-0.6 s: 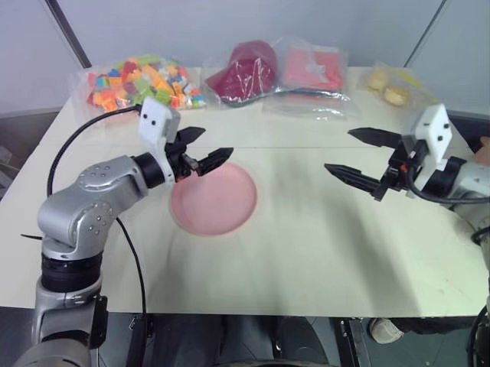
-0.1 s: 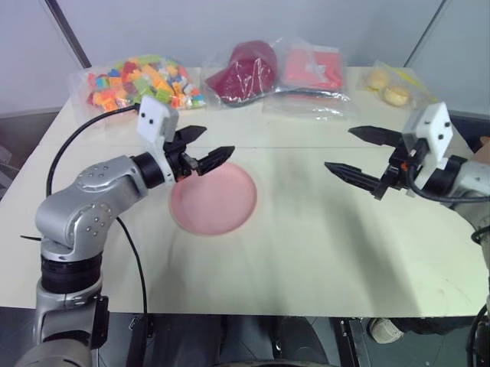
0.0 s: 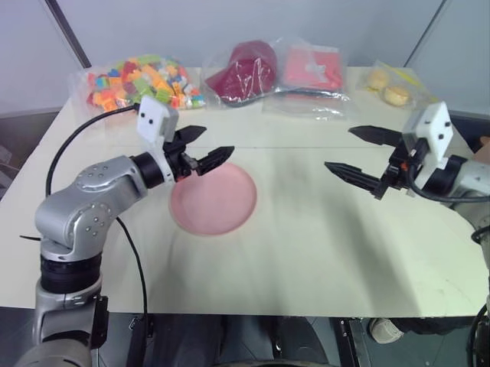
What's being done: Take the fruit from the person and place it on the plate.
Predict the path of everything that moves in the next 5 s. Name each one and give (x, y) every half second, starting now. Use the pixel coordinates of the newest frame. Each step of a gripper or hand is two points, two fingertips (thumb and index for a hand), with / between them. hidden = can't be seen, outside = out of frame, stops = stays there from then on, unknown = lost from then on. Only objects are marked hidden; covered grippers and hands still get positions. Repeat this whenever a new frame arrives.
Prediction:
yellow banana: hidden hidden (351, 114) (290, 88) (263, 92) (265, 89) (257, 98) (246, 120) (235, 143) (224, 158) (218, 173)
left gripper: (207, 128)/(235, 147) (204, 131)/(232, 150) (200, 134)/(229, 153) (197, 126)/(226, 141) (206, 110)/(235, 116) (234, 102)/(260, 100) (244, 106)/(268, 103) (233, 128)/(253, 129) (222, 150)/(239, 155) (211, 161)/(228, 169) (204, 165)/(224, 176)
right gripper: (348, 130)/(324, 163) (347, 132)/(324, 165) (347, 134)/(324, 167) (348, 134)/(324, 167) (345, 133)/(321, 166) (343, 132)/(318, 166) (343, 134)/(317, 167) (340, 140)/(314, 172) (337, 146)/(311, 178) (335, 150)/(310, 181) (335, 149)/(310, 181)
human hand: outside outside (364, 106)/(344, 96) (302, 74)/(281, 70) (275, 66)/(256, 67) (277, 63)/(257, 64) (304, 75)/(285, 76) (377, 105)/(364, 107) (451, 135)/(443, 138) (482, 149)/(479, 152) outside

